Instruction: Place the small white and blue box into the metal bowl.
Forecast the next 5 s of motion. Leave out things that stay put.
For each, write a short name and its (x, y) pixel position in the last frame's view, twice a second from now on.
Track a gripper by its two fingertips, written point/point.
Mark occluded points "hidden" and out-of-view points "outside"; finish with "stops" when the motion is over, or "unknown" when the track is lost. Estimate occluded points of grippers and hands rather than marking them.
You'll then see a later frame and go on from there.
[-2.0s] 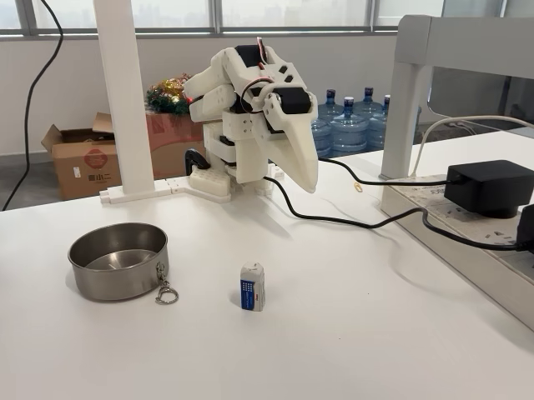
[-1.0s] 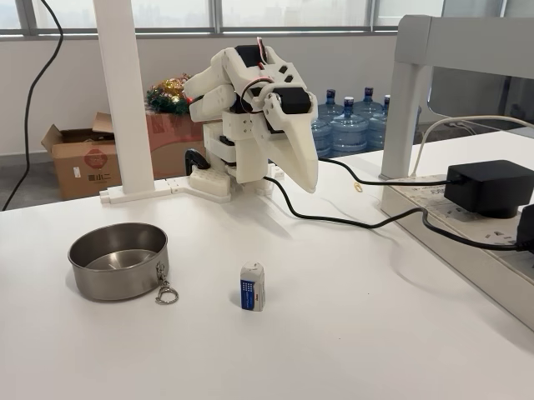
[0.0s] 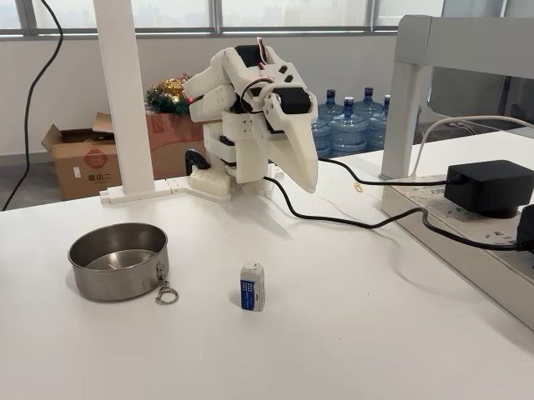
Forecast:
gripper: (315, 190)/(315, 190) (315, 190)/(315, 190) (315, 190)/(315, 190) (318, 198)/(318, 198) (302, 189)/(302, 189) (263, 212)/(262, 212) (262, 231)/(261, 231) (235, 231)/(232, 231) (249, 233)/(215, 234) (272, 260)/(227, 264) (275, 276)/(228, 280)

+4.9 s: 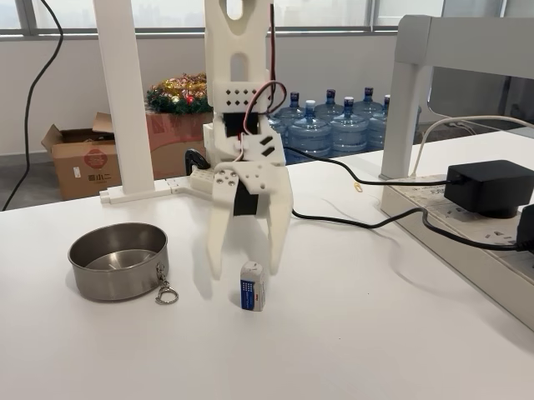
small white and blue box: (252, 287) (252, 287) (252, 287) (244, 280) (205, 247) (166, 215) (136, 194) (141, 221) (145, 249) (146, 255) (147, 255)
gripper: (275, 274)/(228, 278) (277, 289)/(229, 293) (274, 293)/(237, 296) (267, 291)/(251, 292) (262, 290)/(253, 291) (235, 229)/(225, 230) (109, 180)/(102, 179) (105, 181)/(89, 179) (182, 169)/(181, 169) (336, 127)/(336, 126) (346, 162)/(346, 162)

